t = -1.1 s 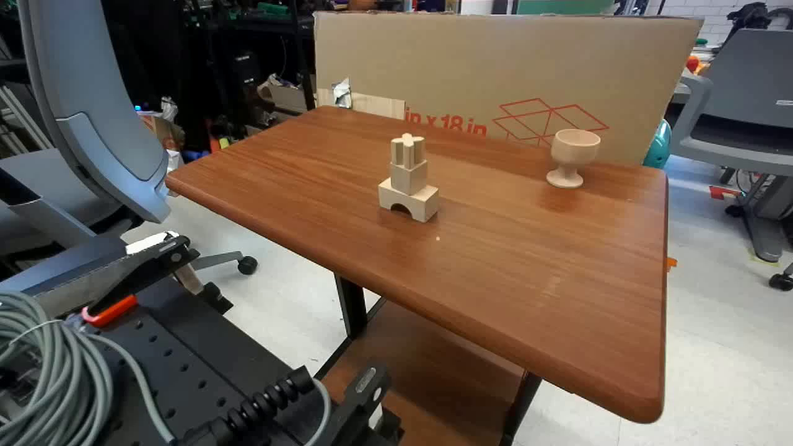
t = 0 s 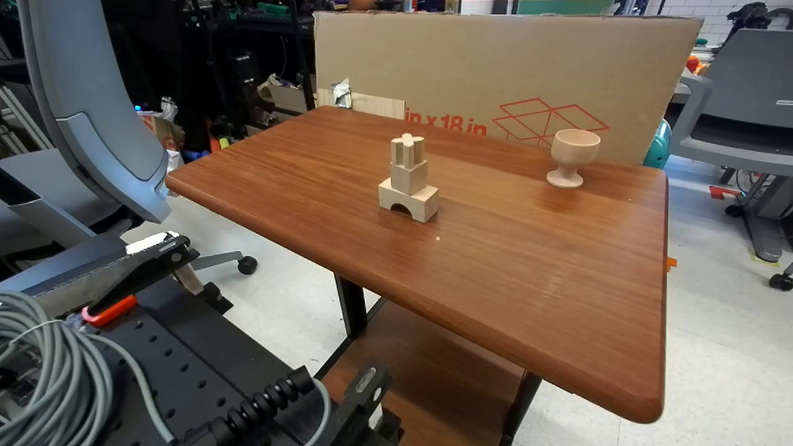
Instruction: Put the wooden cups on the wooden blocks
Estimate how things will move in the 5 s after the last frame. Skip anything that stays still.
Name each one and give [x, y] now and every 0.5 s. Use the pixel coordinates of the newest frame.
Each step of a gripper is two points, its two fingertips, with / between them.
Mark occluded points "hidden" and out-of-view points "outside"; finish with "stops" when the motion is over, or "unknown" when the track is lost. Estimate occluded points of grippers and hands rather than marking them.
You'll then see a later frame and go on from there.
wooden goblet cup: [572, 156] [572, 156] [572, 156] [572, 156] [572, 156] [572, 156] [572, 156] [572, 156] [572, 156] [569, 149] [568, 94]
gripper: outside outside outside outside [650, 27]/[518, 27] [691, 80]/[563, 73] [668, 120]/[559, 109] [641, 147]/[547, 134] [625, 164]/[542, 150] [587, 168]/[544, 161] [588, 119]/[543, 113]

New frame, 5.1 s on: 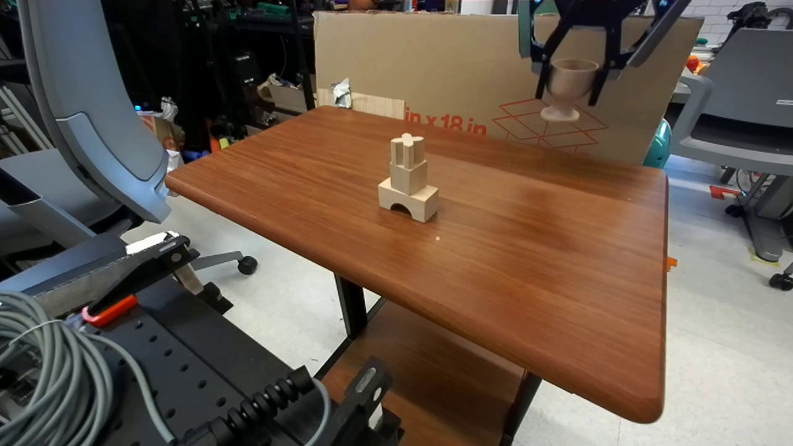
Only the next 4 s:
wooden goblet cup: [567, 87] [498, 68] [429, 48] [392, 64] [399, 88] [400, 93] [403, 98] [405, 103] [407, 106]
gripper: [588, 107]/[542, 102] [541, 27]/[486, 22] [455, 65]/[401, 57] [417, 83]/[363, 77] [427, 105]/[374, 102] [428, 109]/[375, 108] [433, 105]/[380, 106] [432, 116]/[381, 116] [452, 107]/[368, 106]

